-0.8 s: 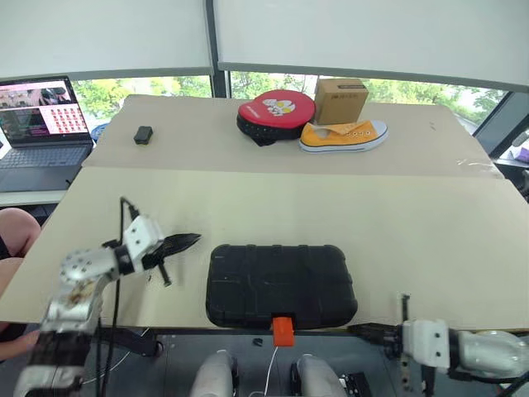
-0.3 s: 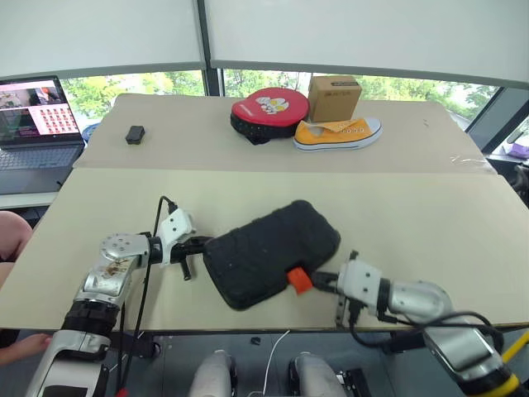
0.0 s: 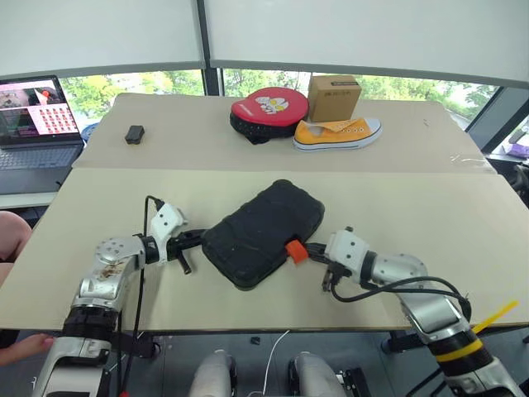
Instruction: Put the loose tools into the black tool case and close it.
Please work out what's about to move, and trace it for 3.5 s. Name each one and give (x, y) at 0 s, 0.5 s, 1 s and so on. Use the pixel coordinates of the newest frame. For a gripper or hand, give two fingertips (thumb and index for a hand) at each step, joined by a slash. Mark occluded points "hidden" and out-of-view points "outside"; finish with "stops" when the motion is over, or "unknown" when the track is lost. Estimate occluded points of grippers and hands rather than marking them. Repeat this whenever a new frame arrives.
left gripper: (213, 232)/(213, 234) (253, 217)/(252, 219) (274, 231)/(273, 232) (275, 232)/(274, 233) (274, 231)/(273, 233) (273, 230)/(272, 232) (270, 230)/(270, 232) (203, 241)/(214, 259)
right gripper: (297, 246)/(296, 248) (319, 268)/(319, 270) (306, 262)/(306, 265) (300, 261)/(299, 264) (294, 263)/(293, 264) (291, 257)/(291, 259) (288, 256)/(287, 258) (331, 257)/(324, 270)
human hand: (45, 335)/(55, 338) (47, 329)/(55, 332) (52, 333)/(64, 337) (54, 332)/(66, 337) (53, 334)/(65, 338) (49, 337)/(62, 341) (46, 340)/(60, 344) outside

